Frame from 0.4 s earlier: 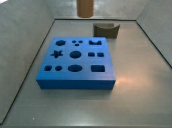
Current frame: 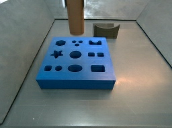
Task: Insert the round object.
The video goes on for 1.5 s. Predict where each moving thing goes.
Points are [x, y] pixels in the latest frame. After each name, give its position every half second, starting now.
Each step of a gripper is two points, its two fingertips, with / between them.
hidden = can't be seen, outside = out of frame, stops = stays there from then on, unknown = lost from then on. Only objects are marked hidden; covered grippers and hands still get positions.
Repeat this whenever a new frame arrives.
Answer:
brown cylinder peg: [76, 16] [73, 30] [74, 42] [74, 49]
robot gripper: [65, 7]/[85, 7] [64, 27]/[81, 28] [66, 39]/[81, 41] [67, 48]/[81, 50]

